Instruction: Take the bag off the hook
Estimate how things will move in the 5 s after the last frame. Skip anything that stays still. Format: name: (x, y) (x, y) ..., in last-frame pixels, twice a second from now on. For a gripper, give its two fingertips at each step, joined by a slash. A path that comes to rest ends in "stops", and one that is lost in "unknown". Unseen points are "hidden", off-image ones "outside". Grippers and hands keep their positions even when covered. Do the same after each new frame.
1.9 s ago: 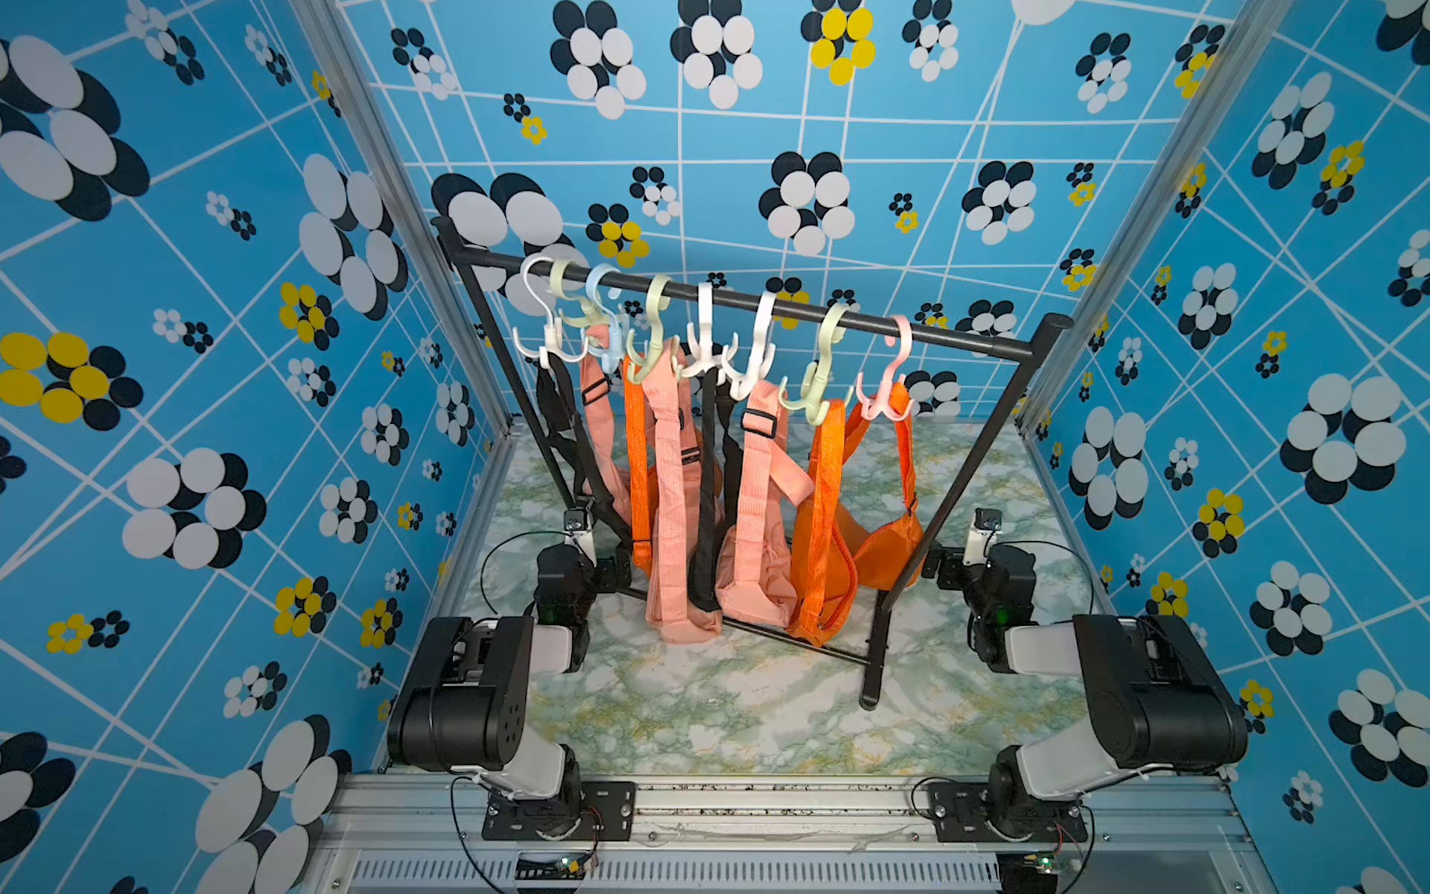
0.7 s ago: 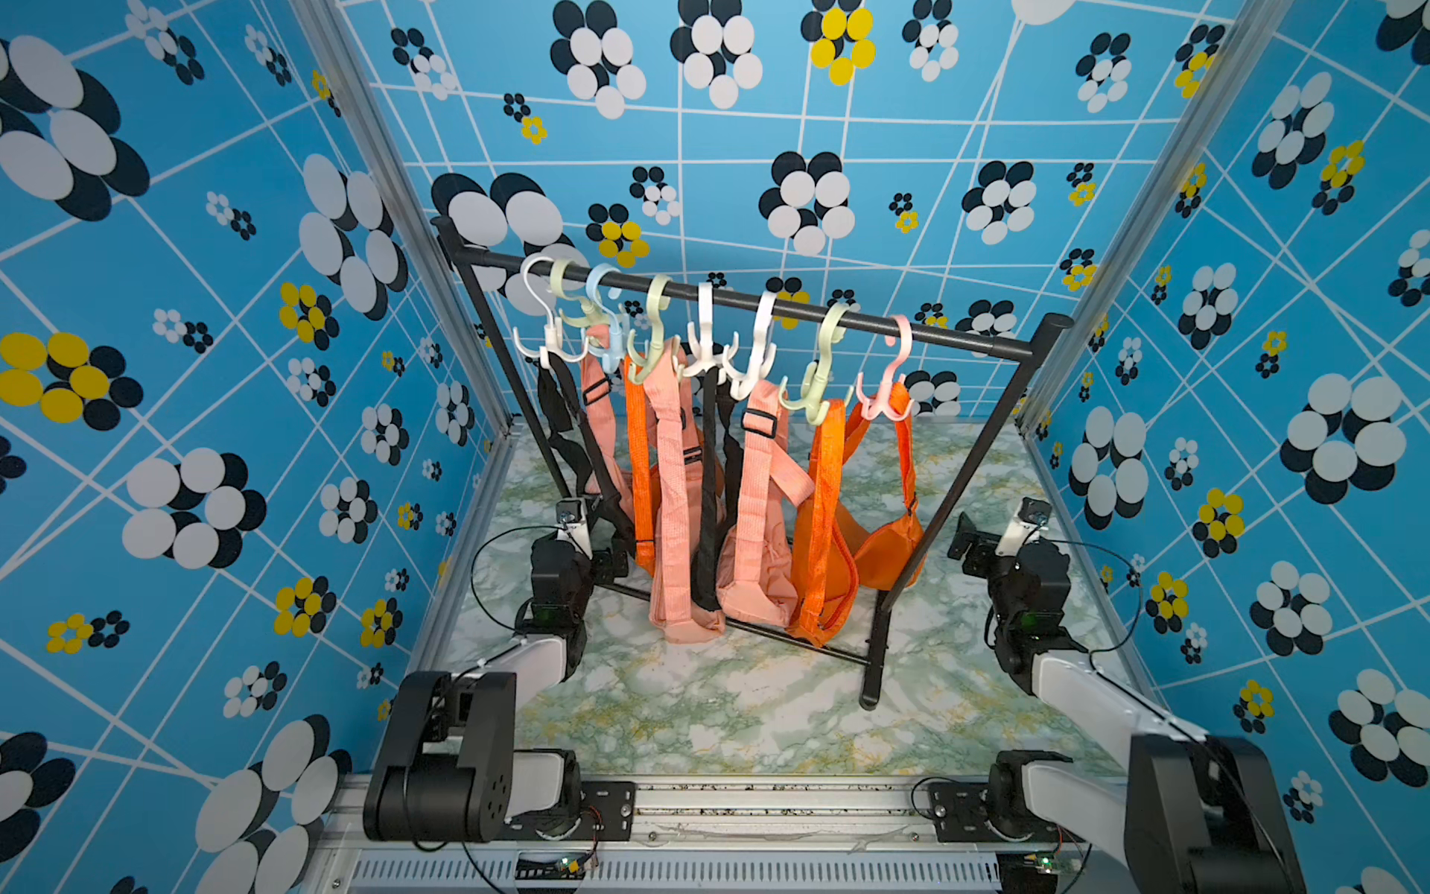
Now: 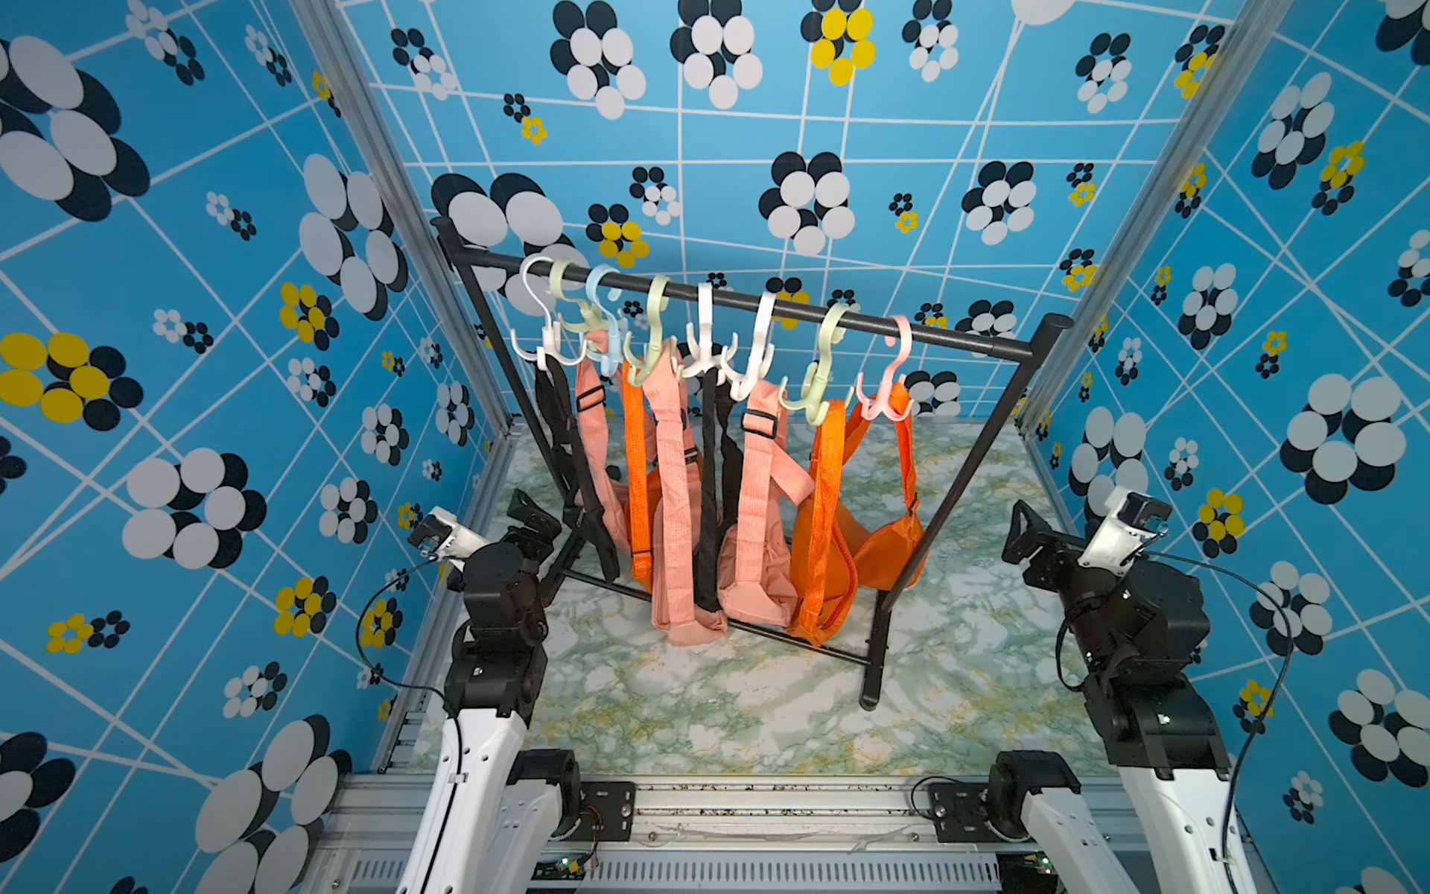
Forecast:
black hanging rack: (742, 458) (742, 458) (746, 452) (755, 431) (767, 404) (786, 379) (807, 360) stops
black sling bag: (581, 485) (581, 485) (585, 483) (603, 482) (628, 479) (652, 457) (673, 443) stops
pink sling bag: (608, 463) (608, 463) (610, 461) (622, 449) (640, 431) (668, 413) (693, 400) stops
orange sling bag: (646, 496) (646, 496) (648, 494) (663, 481) (682, 465) (707, 439) (728, 422) stops
large orange sling bag: (829, 552) (829, 552) (829, 548) (836, 517) (847, 481) (864, 450) (880, 429) stops
robot's left gripper: (478, 539)/(520, 494) (465, 539)/(511, 492) (477, 489)/(525, 451) (517, 445)/(548, 418) (553, 419)/(575, 402) (592, 388)/(610, 378) (616, 377)/(633, 369) (608, 391)/(649, 373) (603, 423)/(649, 409) (678, 446)/(724, 444) (720, 432)/(729, 432)
robot's right gripper: (1018, 504)/(1085, 522) (960, 506)/(996, 499) (945, 497)/(963, 496) (938, 459)/(951, 461) (943, 422)/(953, 424) (954, 385)/(963, 386) (966, 359)/(973, 361) (959, 365)/(988, 379) (968, 393)/(1011, 412) (877, 420)/(925, 412) (798, 460)/(833, 446)

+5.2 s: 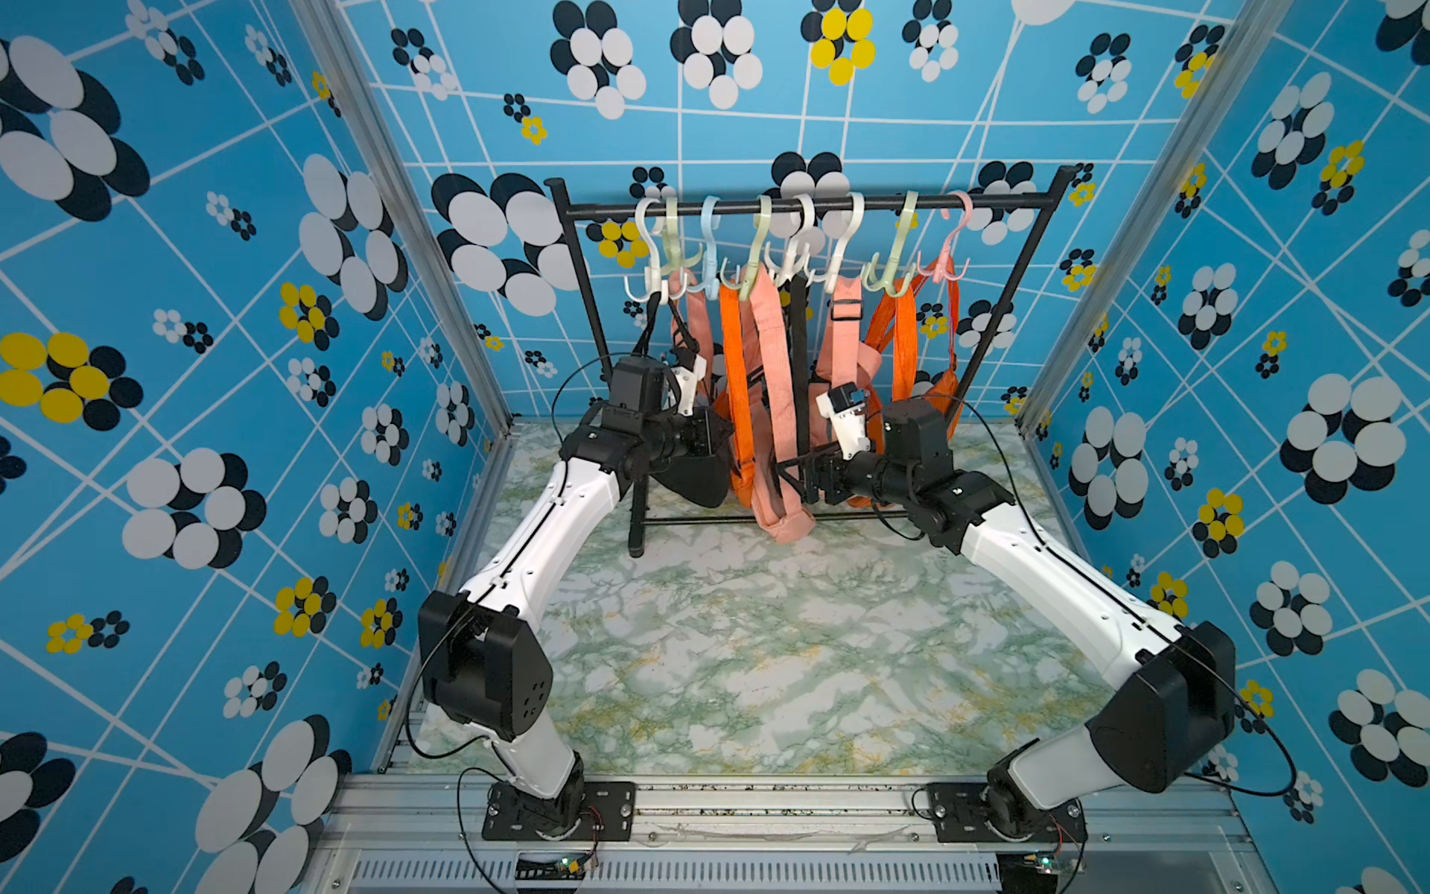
black sling bag: (684, 449) (684, 449) (682, 445) (704, 445) (740, 443) (738, 441) (723, 422) (680, 427) (603, 536) (601, 586) (609, 599)
robot's left gripper: (729, 429)/(734, 428) (713, 417)/(742, 414) (587, 446)/(635, 424) (595, 404)/(647, 388) (639, 365)/(692, 359) (673, 352)/(674, 352) (668, 309)/(668, 309) (638, 317)/(638, 317) (542, 399)/(542, 399) (570, 460)/(574, 459) (554, 501)/(605, 477)
robot's right gripper: (778, 467)/(812, 453) (729, 446)/(753, 433) (694, 423)/(711, 415) (728, 408)/(729, 407) (774, 382)/(776, 381) (783, 389)/(784, 388) (769, 347)/(770, 346) (736, 377)/(737, 376) (661, 486)/(662, 485) (660, 546)/(661, 545) (677, 536)/(678, 536)

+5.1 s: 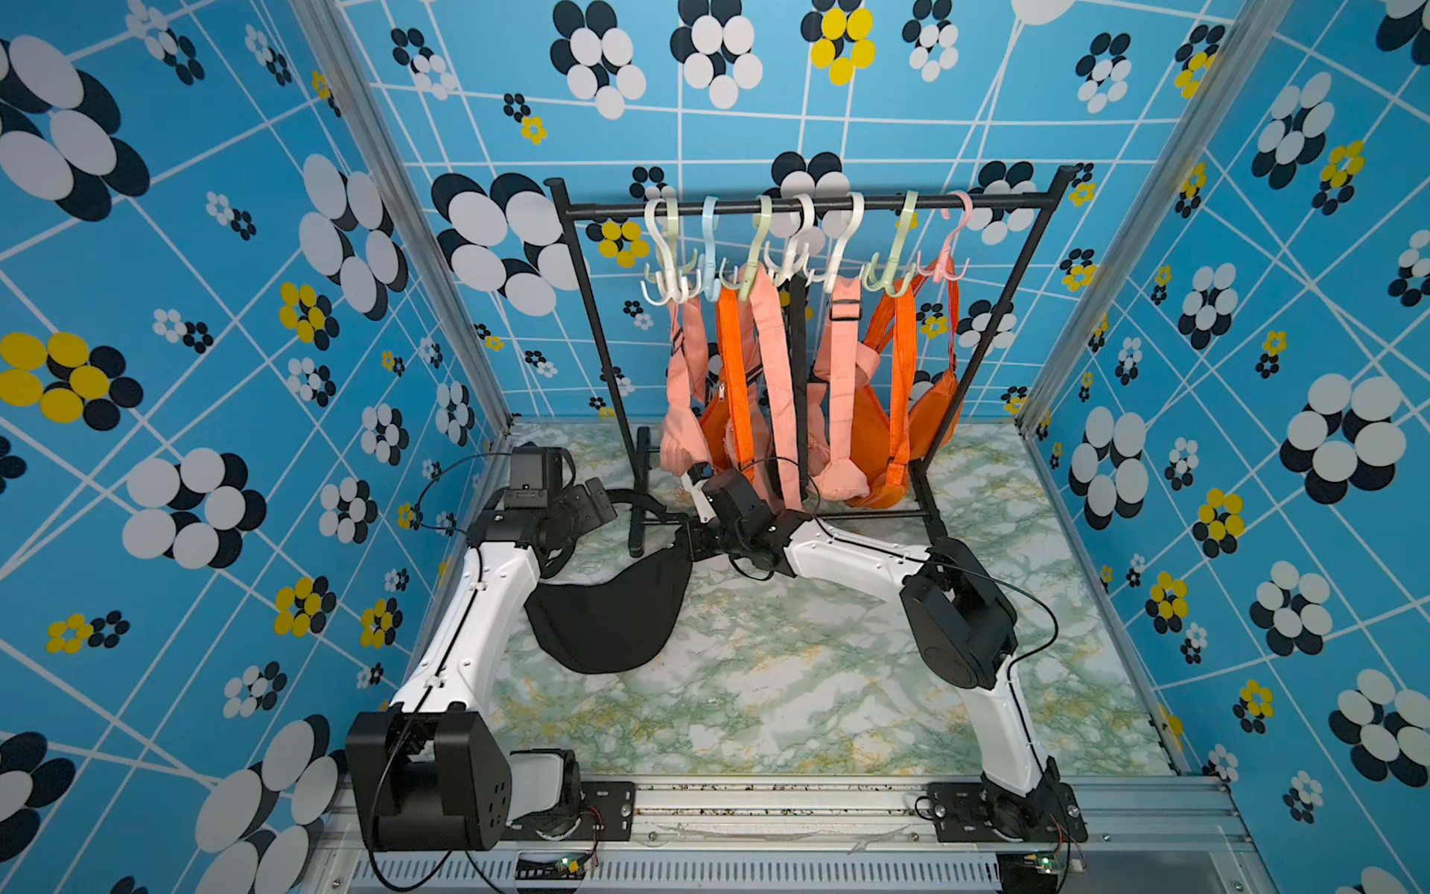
black hanging rack: (807, 360) (807, 360) (807, 360) (807, 360) (807, 360) (807, 360) (807, 360) (807, 360) (825, 363) (858, 368) (879, 371)
black sling bag: (610, 601) (621, 610) (617, 608) (609, 604) (606, 601) (602, 598) (601, 597) (601, 597) (603, 584) (606, 560) (606, 544)
pink sling bag: (693, 427) (693, 427) (693, 427) (692, 427) (690, 427) (689, 427) (688, 427) (688, 427) (702, 428) (727, 430) (742, 431)
orange sling bag: (728, 422) (728, 422) (728, 422) (728, 422) (726, 422) (725, 422) (724, 422) (724, 422) (738, 426) (766, 432) (782, 436)
large orange sling bag: (880, 429) (880, 429) (880, 429) (883, 431) (891, 435) (899, 439) (904, 444) (905, 447) (919, 453) (947, 465) (963, 472)
robot's left gripper: (552, 528)/(603, 502) (564, 616)/(612, 583) (573, 653)/(615, 614) (541, 635)/(578, 592) (524, 573)/(562, 533) (528, 613)/(569, 570) (545, 626)/(584, 583) (552, 637)/(590, 593) (566, 660)/(599, 613) (562, 612)/(594, 568) (533, 585)/(567, 545)
robot's right gripper: (676, 535)/(681, 534) (715, 578)/(745, 563) (827, 467)/(862, 464) (918, 389)/(966, 397) (958, 332)/(1001, 344) (943, 365)/(990, 380) (963, 362)/(1013, 377) (977, 294)/(1022, 304) (993, 301)/(1007, 305) (1054, 322)/(1066, 325) (1078, 334)/(1089, 337)

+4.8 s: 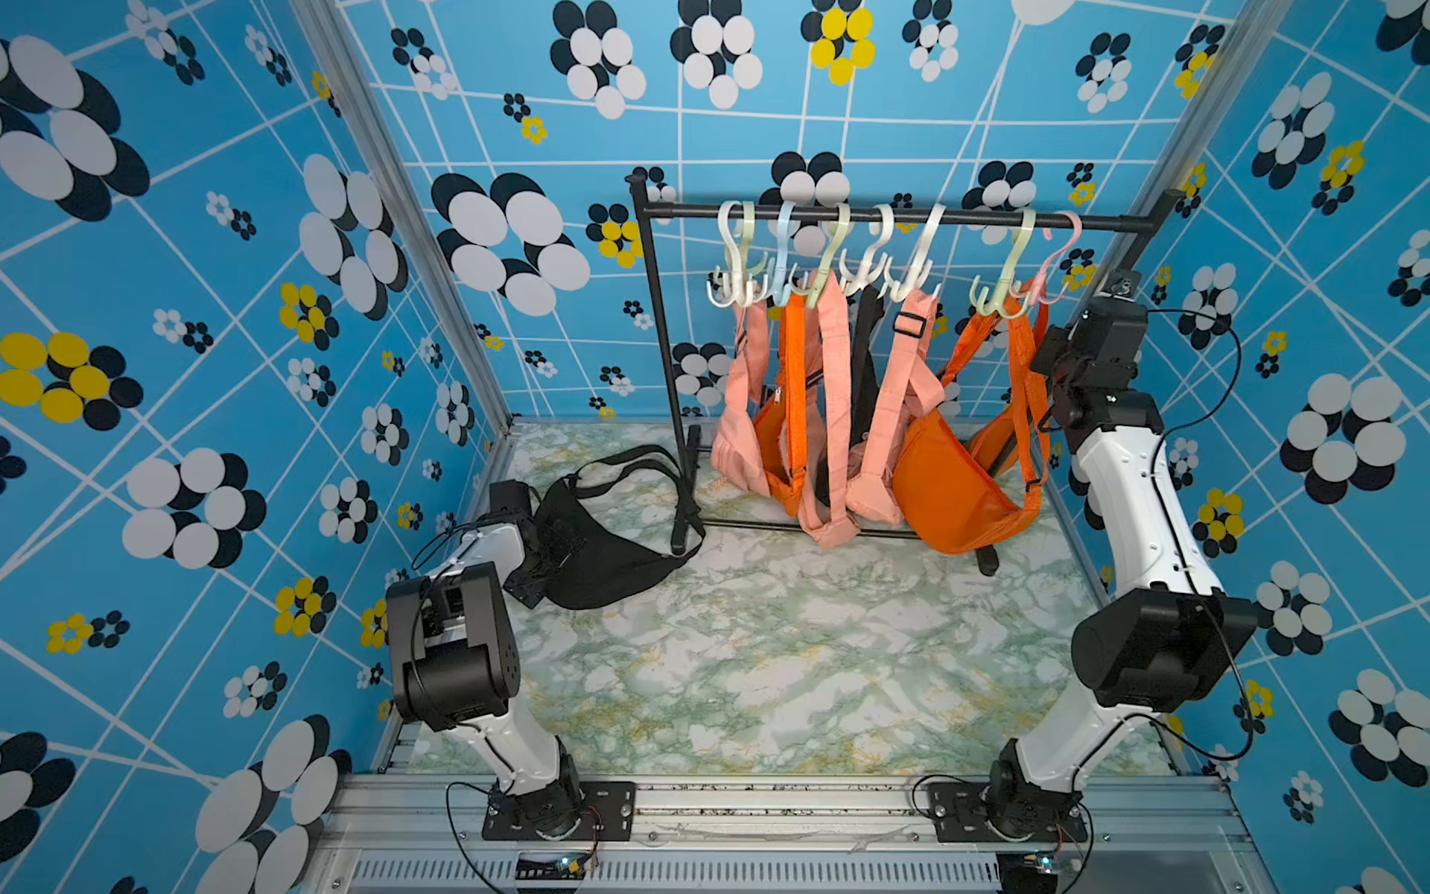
black sling bag: (608, 545) (603, 543) (603, 543) (603, 540) (603, 539) (591, 533) (578, 523) (588, 520) stops
pink sling bag: (742, 431) (742, 431) (742, 431) (742, 431) (742, 431) (742, 431) (742, 431) (742, 431) (742, 431) (719, 423) (680, 410)
robot's left gripper: (545, 592)/(578, 550) (523, 580)/(560, 539) (608, 535)/(660, 524) (668, 545)/(711, 555) (693, 554)/(703, 557) (681, 528)/(681, 528) (642, 506)/(642, 506) (660, 494)/(686, 480) (702, 441)/(752, 439) (738, 439)/(743, 438) (688, 403)/(690, 403)
robot's right gripper: (1075, 333)/(1087, 336) (1077, 334)/(1090, 338) (1094, 317)/(1154, 338) (1092, 364)/(1155, 388) (1077, 375)/(1136, 400) (1054, 373)/(1110, 396) (1041, 371)/(1098, 392) (1049, 369)/(1114, 392) (932, 392)/(986, 387) (862, 418)/(911, 402) (804, 401)/(850, 383)

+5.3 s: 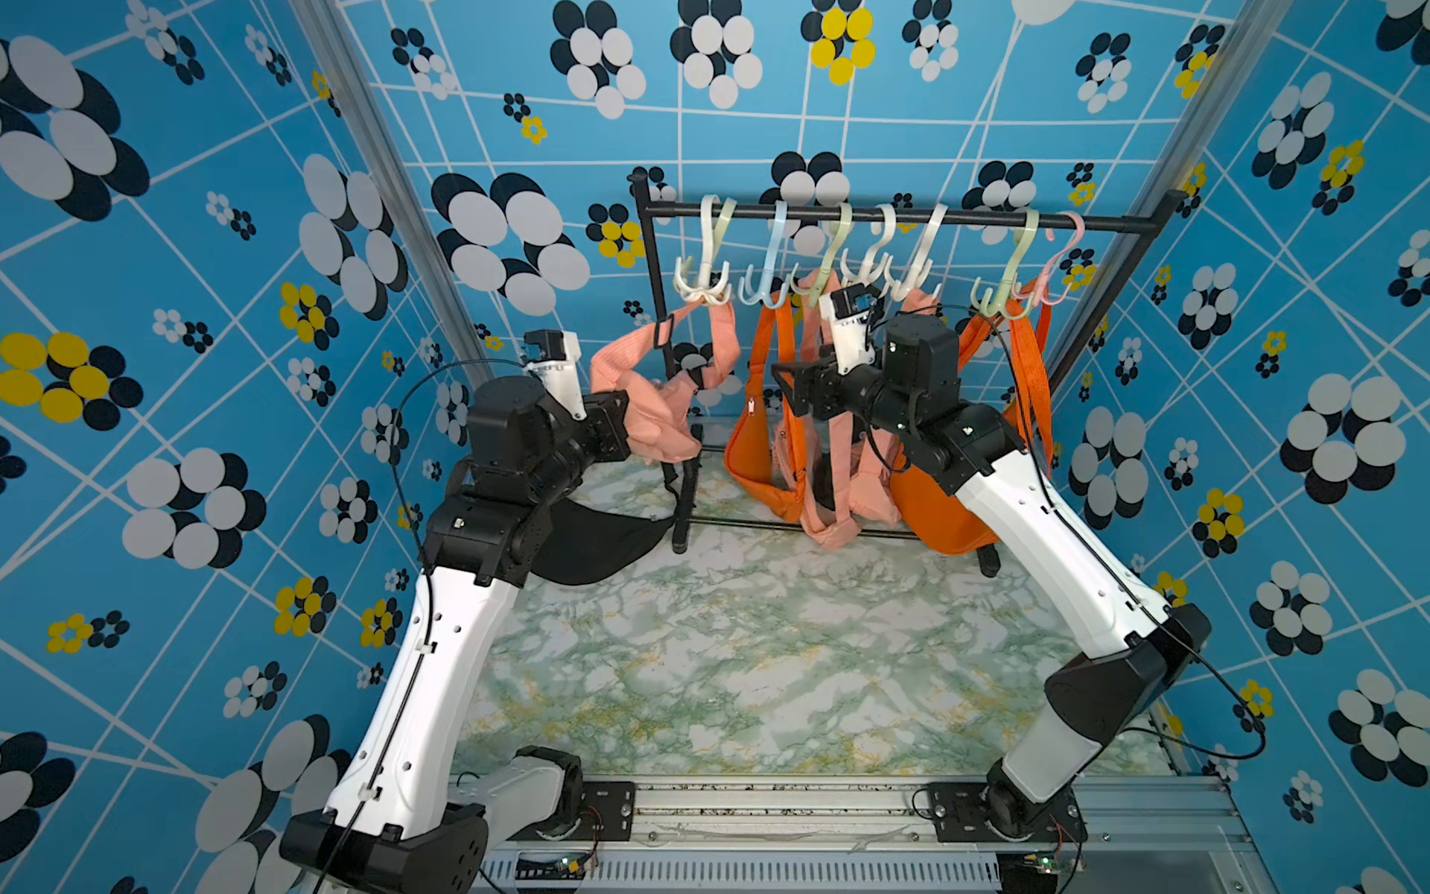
pink sling bag: (659, 402) (631, 408) (641, 415) (682, 412) (731, 406) (724, 426) (630, 495) (603, 552) stops
robot's left gripper: (624, 396)/(626, 396) (586, 396)/(588, 395) (596, 401)/(598, 400) (635, 406)/(636, 405) (696, 400)/(697, 400) (687, 411)/(688, 410) (578, 473)/(579, 472) (532, 552)/(533, 551) (544, 565)/(545, 563) (513, 576)/(543, 531) (502, 590)/(534, 543)
robot's right gripper: (774, 368)/(820, 351) (711, 340)/(751, 322) (699, 334)/(711, 330) (736, 303)/(737, 303) (774, 277)/(775, 276) (781, 338)/(782, 337) (706, 407)/(706, 407) (646, 449)/(647, 448) (636, 470)/(637, 469) (639, 495)/(666, 478) (648, 521)/(681, 503)

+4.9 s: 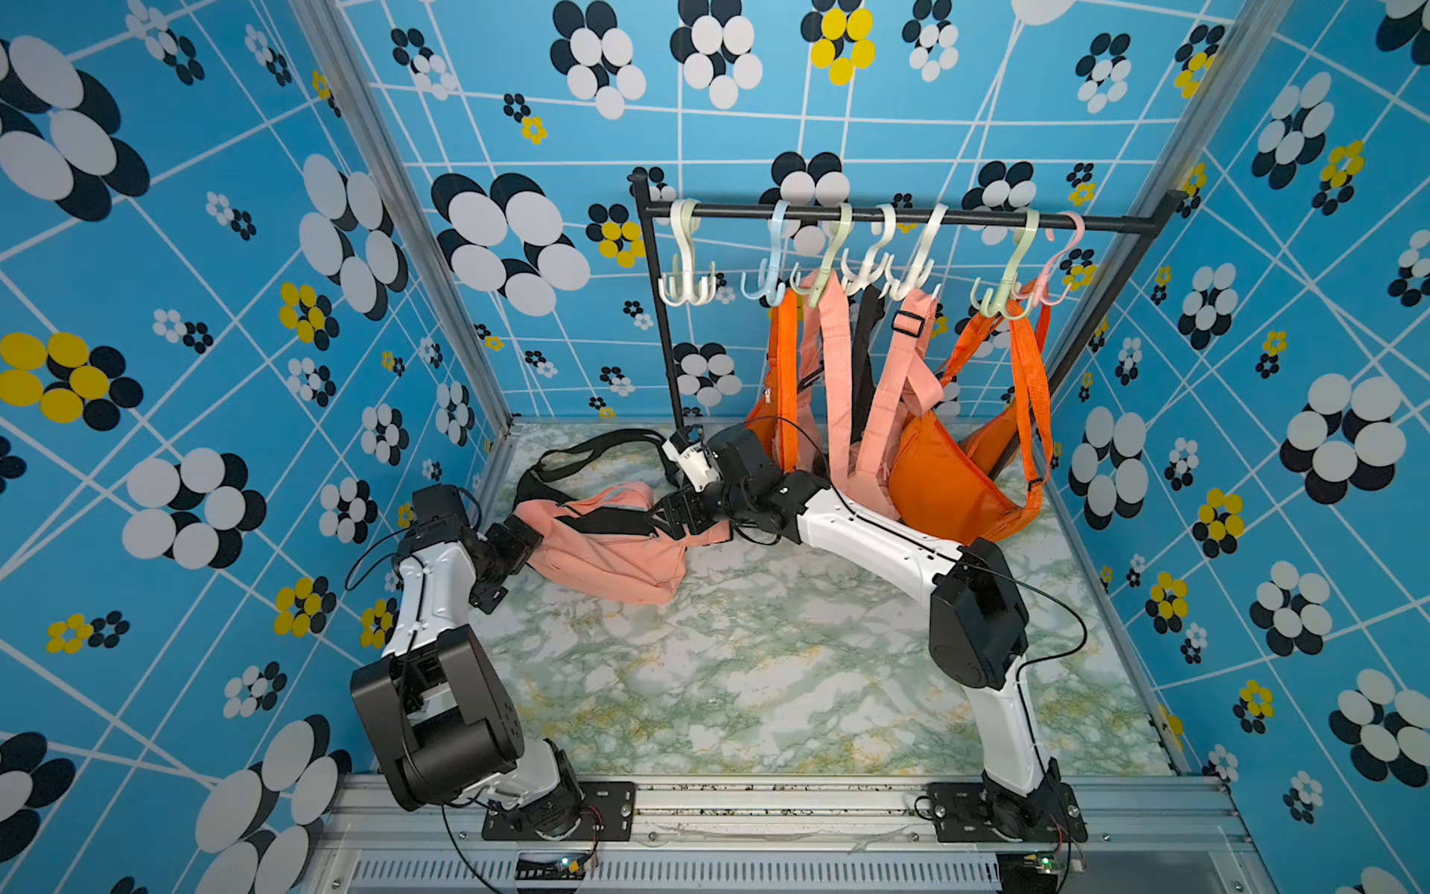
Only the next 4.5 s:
robot's left gripper: (507, 588)/(539, 542) (504, 600)/(529, 549) (534, 594)/(557, 545) (546, 578)/(567, 537) (537, 559)/(538, 557) (516, 569)/(528, 539) (524, 524)/(566, 486) (617, 479)/(667, 464) (672, 469)/(721, 463) (686, 458)/(733, 452)
robot's right gripper: (647, 517)/(680, 499) (654, 557)/(683, 544) (658, 585)/(686, 571) (660, 593)/(688, 576) (652, 597)/(682, 575) (667, 543)/(700, 522) (731, 482)/(762, 464) (780, 466)/(818, 455) (779, 449)/(804, 443) (795, 436)/(796, 435)

